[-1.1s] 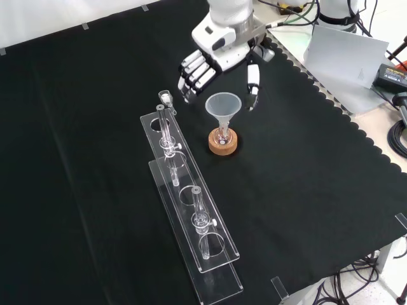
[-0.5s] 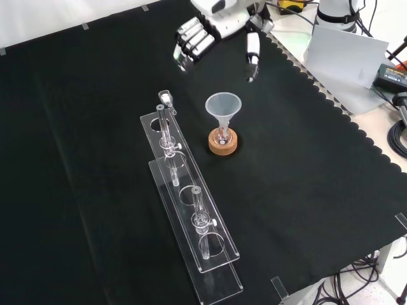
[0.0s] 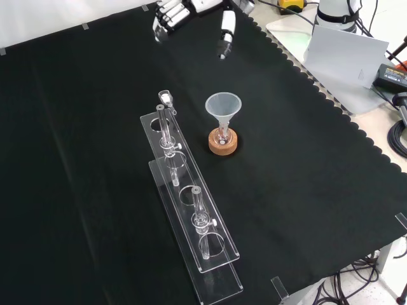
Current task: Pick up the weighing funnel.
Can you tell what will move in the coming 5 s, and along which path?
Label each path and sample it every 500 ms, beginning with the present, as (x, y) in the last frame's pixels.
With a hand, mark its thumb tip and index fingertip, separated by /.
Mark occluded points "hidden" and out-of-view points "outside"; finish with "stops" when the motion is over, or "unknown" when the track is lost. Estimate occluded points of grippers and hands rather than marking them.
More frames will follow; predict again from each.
white five-fingered robot hand: (221, 58)/(160, 42) (213, 67)/(153, 53) (204, 75)/(147, 61) (196, 77)/(143, 64) (189, 82)/(139, 71) (186, 88)/(136, 78) (183, 93)/(133, 85) (182, 100)/(132, 94) (182, 106)/(137, 104) (180, 107)/(143, 106) (179, 106)/(144, 105)

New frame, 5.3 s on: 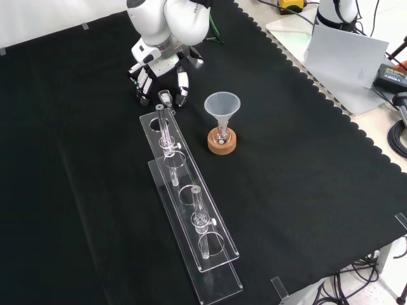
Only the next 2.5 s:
small glass weighing funnel: (167, 101) (167, 98) (167, 96) (167, 94) (164, 88) (162, 75)
white five-fingered robot hand: (178, 105)/(146, 104) (176, 103)/(153, 100) (175, 102)/(158, 97) (174, 101)/(158, 96) (172, 95)/(155, 88) (171, 82)/(151, 74)

